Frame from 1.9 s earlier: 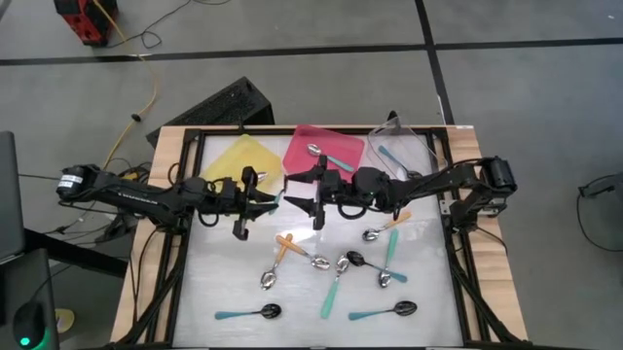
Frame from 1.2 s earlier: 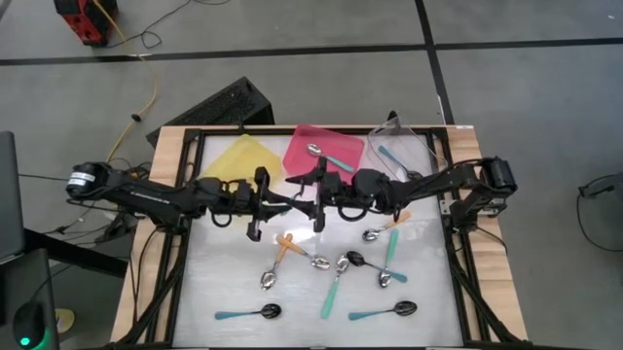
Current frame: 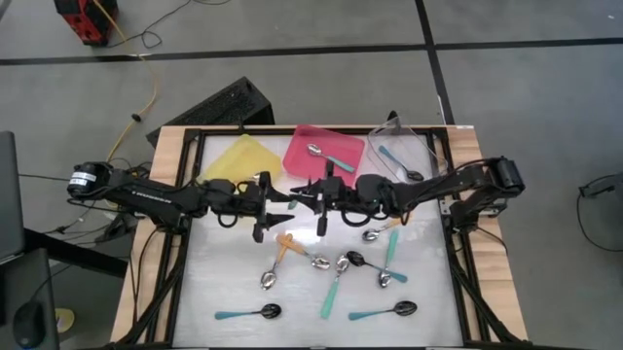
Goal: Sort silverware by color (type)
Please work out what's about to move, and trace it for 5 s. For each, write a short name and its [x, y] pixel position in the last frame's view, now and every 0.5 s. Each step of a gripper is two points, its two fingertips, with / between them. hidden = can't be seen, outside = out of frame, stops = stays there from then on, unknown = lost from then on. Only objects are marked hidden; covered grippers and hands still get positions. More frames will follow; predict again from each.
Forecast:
silver spoon with green handle: [302, 193] [324, 174] [324, 174] [325, 171] [327, 154] [327, 146] [324, 146] [327, 149] [329, 152] stops
robot's left gripper: [296, 203]/[294, 218] [289, 241]/[280, 257] [277, 271]/[266, 284] [275, 263]/[265, 274] [258, 209]/[255, 221] [244, 197]/[242, 210] stops
robot's right gripper: [291, 189]/[292, 186] [313, 171]/[314, 167] [314, 175]/[315, 171] [314, 169]/[315, 166] [317, 146]/[318, 143] [315, 143]/[317, 141] [320, 150]/[321, 148] [321, 155]/[325, 150] [309, 197]/[311, 189] [317, 201]/[319, 193] [330, 190]/[332, 182]

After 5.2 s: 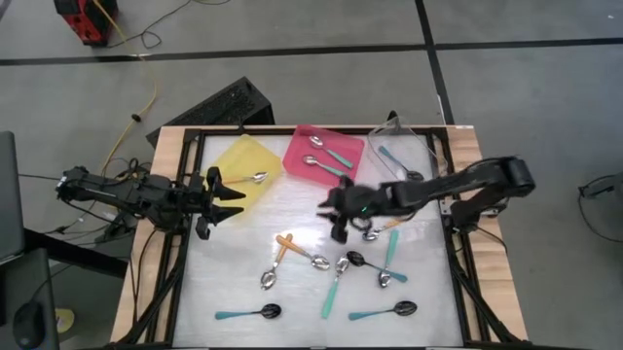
robot's left gripper: [245, 196]/[243, 208] [245, 196]/[243, 207] [242, 192]/[240, 204] [239, 187]/[240, 198] [240, 188]/[241, 199] [231, 185]/[230, 197] [230, 190]/[230, 201] [234, 193]/[233, 204] stops
robot's right gripper: [316, 214]/[318, 206] [313, 217]/[315, 209] [339, 191]/[340, 182] [387, 180]/[390, 172] [387, 204]/[390, 197] [381, 217]/[384, 211] [383, 231]/[386, 225] [382, 230]/[389, 221] [375, 217]/[382, 206] [383, 225]/[385, 212] [386, 233]/[388, 219]

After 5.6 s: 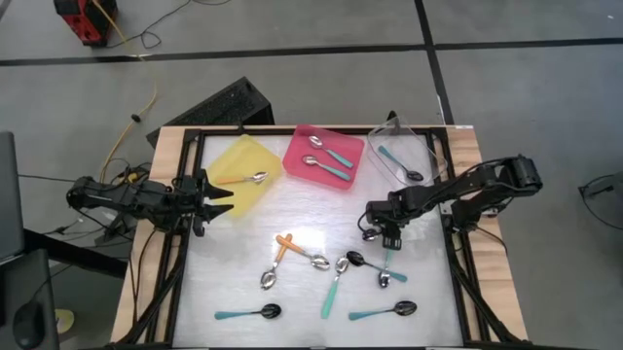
silver spoon with orange handle: [386, 227] [388, 224] [354, 207] [315, 192] [303, 192] [290, 192] [285, 196] [283, 200] [283, 200] [281, 195] [277, 183]
robot's left gripper: [234, 195]/[234, 205] [234, 195]/[234, 205] [234, 193]/[234, 203] [237, 190]/[237, 200] [246, 194]/[247, 207] [259, 195]/[261, 211] [273, 195]/[274, 212] [283, 198]/[283, 215] [284, 198]/[284, 215] [275, 207]/[273, 224] [257, 200]/[255, 217]
robot's right gripper: [387, 231]/[388, 221] [385, 225]/[385, 222] [351, 209]/[352, 206] [311, 187]/[312, 184] [296, 190]/[297, 187] [286, 193]/[287, 189] [283, 199]/[284, 195] [281, 204]/[282, 199] [281, 204]/[282, 200] [280, 201]/[281, 197] [275, 187]/[276, 182]

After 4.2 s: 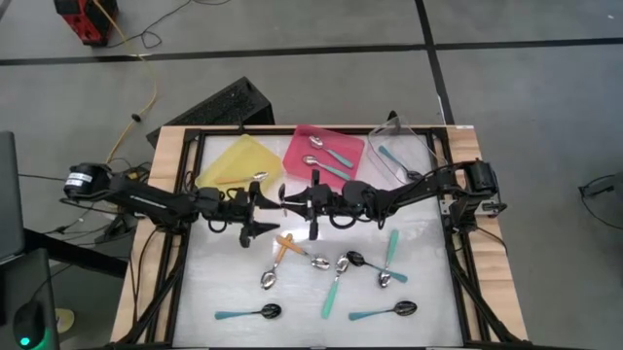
silver spoon with orange handle: [283, 200] [279, 192] [275, 177] [261, 172] [245, 170] [234, 167] [235, 166] [243, 167] [242, 171] [240, 175] [240, 176]
robot's left gripper: [284, 207]/[281, 224] [267, 204]/[265, 221] [254, 200]/[252, 217] [247, 197]/[245, 214] [240, 196]/[236, 213] [231, 193]/[226, 210] stops
robot's right gripper: [281, 204]/[282, 200] [278, 195]/[279, 191] [274, 181]/[275, 176] [262, 175]/[263, 171] [245, 173]/[246, 169] [232, 172]/[233, 169] [234, 172]/[235, 169] [243, 168]/[245, 165] [247, 167]/[249, 163] [247, 167]/[250, 162] [253, 167]/[254, 161]

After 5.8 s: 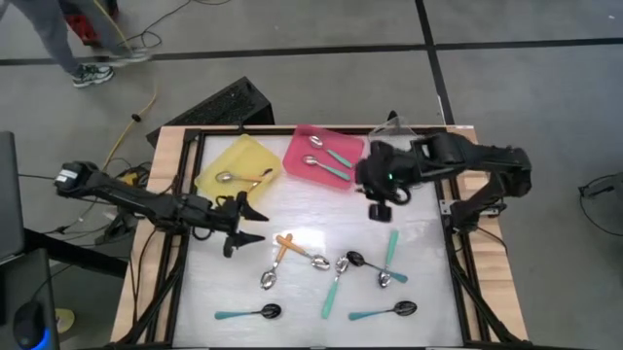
robot's left gripper: [269, 220]/[266, 237] [286, 239]/[283, 258] [256, 281]/[251, 301] [240, 299]/[237, 319] [250, 300]/[248, 320] [257, 301]/[255, 321] [256, 299]/[254, 319] [260, 300]/[257, 319] [261, 303]/[259, 320] [258, 307]/[257, 313] [258, 311]/[258, 312]
robot's right gripper: [357, 193]/[357, 185] [372, 237]/[371, 229] [384, 257]/[385, 250] [382, 256]/[384, 249] [379, 255]/[381, 248] [378, 255]/[379, 248] [375, 251]/[377, 244] [373, 251]/[375, 244] stops

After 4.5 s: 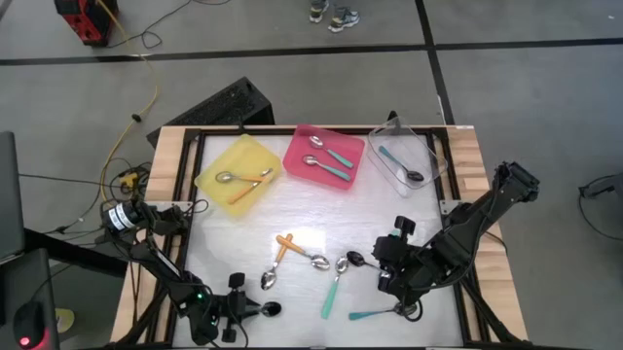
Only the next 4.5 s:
black spoon with blue handle: [250, 310] [248, 308] [246, 303] [243, 281] [242, 266] [254, 253] [261, 242] [261, 236] [264, 237] [263, 249]
robot's left gripper: [258, 307]/[257, 313] [258, 311]/[258, 312] [254, 305]/[254, 305] [251, 282]/[251, 282] [241, 262]/[241, 262] [254, 260]/[254, 260] [255, 238]/[255, 238] [260, 238]/[260, 238] [261, 238]/[261, 238] [263, 252]/[263, 252]
robot's right gripper: [372, 252]/[374, 245] [370, 253]/[372, 246] [368, 254]/[370, 246] [349, 232]/[352, 225] [315, 229]/[315, 221] [321, 227]/[320, 220] [308, 224]/[309, 211] [271, 230]/[273, 208] [262, 239]/[263, 216] [268, 259]/[265, 237]

